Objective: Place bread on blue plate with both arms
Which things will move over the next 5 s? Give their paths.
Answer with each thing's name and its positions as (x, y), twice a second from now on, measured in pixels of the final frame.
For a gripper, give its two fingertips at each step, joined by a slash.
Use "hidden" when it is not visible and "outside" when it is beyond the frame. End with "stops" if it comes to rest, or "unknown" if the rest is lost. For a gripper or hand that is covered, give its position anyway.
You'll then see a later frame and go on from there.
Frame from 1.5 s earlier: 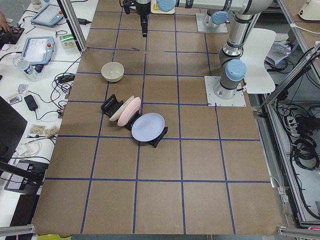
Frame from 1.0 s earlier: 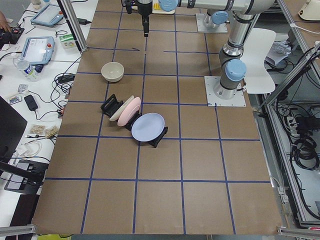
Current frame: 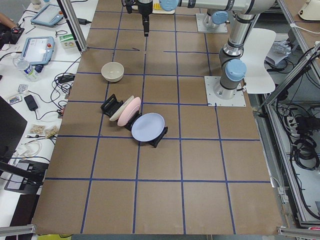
robot's left gripper: (147, 36)/(146, 26) (147, 37)/(146, 26) (147, 37)/(146, 26) (147, 36)/(146, 26) (147, 36)/(146, 26) (147, 37)/(146, 26) (147, 36)/(146, 26) (146, 37)/(146, 26) (146, 38)/(145, 27) (146, 50)/(143, 40) (150, 71)/(142, 60)
robot's right gripper: outside outside outside outside outside outside outside outside outside outside (164, 0)/outside

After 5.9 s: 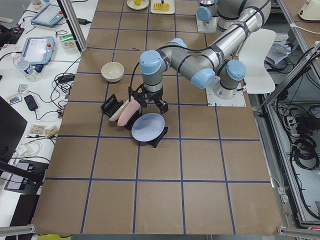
robot's left gripper: (162, 112)/(151, 101) (165, 123)/(154, 113) (165, 131)/(154, 121) (166, 140)/(156, 130) (165, 142)/(156, 132) (162, 138)/(161, 137) (160, 136)/(160, 136) (162, 129)/(162, 129) (166, 124)/(166, 124) (163, 134)/(161, 132) (164, 139)/(155, 129)

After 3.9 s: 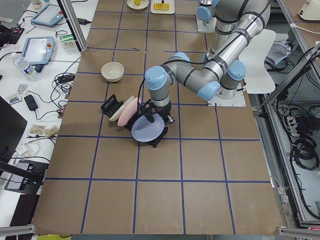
blue plate: (148, 127) (148, 127) (148, 127) (148, 127) (150, 127) (151, 113) (152, 97) (152, 78) (144, 40) (141, 39) (143, 42)
yellow ridged bread: (162, 7) (162, 7) (162, 7) (162, 7) (162, 7) (161, 4) (160, 2) (159, 0) hidden hidden hidden
robot's left gripper: (166, 123)/(166, 123) (163, 132)/(162, 131) (164, 138)/(156, 129) (162, 138)/(158, 133) (159, 136)/(159, 136) (159, 134)/(159, 134) (166, 123)/(166, 123) (159, 83)/(159, 83) (146, 48)/(146, 48) (143, 46)/(143, 46) (144, 50)/(144, 50)
robot's right gripper: (164, 3)/outside (164, 4)/outside (165, 9)/(165, 4) (165, 10)/(165, 5) (165, 9)/(165, 6) (165, 8)/(165, 7) (164, 4)/(164, 3) (162, 1)/(162, 0) outside outside outside

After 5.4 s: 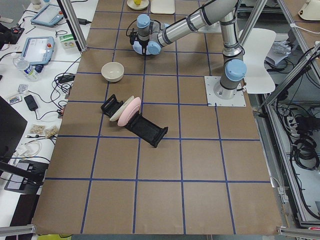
yellow ridged bread: hidden hidden (139, 34) (140, 36) (142, 40) (144, 44) stops
robot's left gripper: (145, 54)/(146, 52) (139, 51)/(141, 42) (149, 36)/(151, 26) (151, 32)/(152, 22) (150, 32)/(151, 22) (149, 31)/(150, 22) (149, 31)/(150, 21) stops
robot's right gripper: outside (145, 11)/(145, 10) (143, 31)/(143, 30) (146, 45)/(146, 44) (150, 49)/(150, 47) (144, 45)/(145, 40) (138, 23)/(140, 17) outside outside stops

